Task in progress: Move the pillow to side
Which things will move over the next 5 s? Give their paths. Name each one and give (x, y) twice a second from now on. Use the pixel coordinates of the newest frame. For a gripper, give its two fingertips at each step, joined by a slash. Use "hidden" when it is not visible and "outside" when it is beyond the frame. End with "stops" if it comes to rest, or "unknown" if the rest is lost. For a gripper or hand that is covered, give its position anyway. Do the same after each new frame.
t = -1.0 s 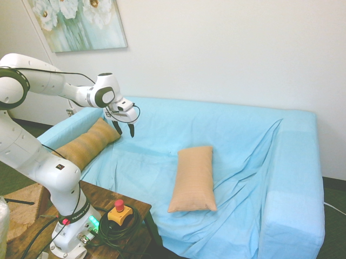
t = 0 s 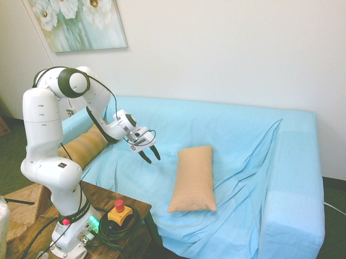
plain tan pillow: (194, 180) (194, 180) (195, 180) (198, 181) (198, 181) (198, 181) (202, 181) (207, 177) (213, 174) (223, 172) (232, 178)
gripper: (158, 157)/(150, 160) (169, 163)/(163, 170) (181, 167)/(176, 174) (189, 170)/(184, 178) (190, 170)/(184, 177) (189, 172)/(186, 176) (192, 172)/(191, 173) (201, 164)/(200, 164) (207, 162)/(207, 162) (219, 161)/(219, 161) (234, 168)/(234, 168)

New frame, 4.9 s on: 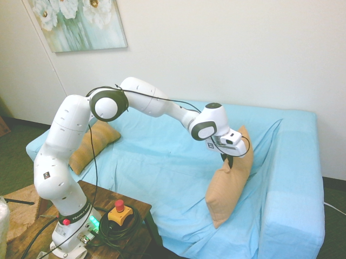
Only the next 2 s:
plain tan pillow: (230, 178) (240, 182) (245, 185) (247, 186) (247, 186)
gripper: (230, 166)/(230, 166) (243, 170)/(242, 170) (255, 176)/(249, 173) (257, 166)/(247, 161) (212, 146)/(201, 141)

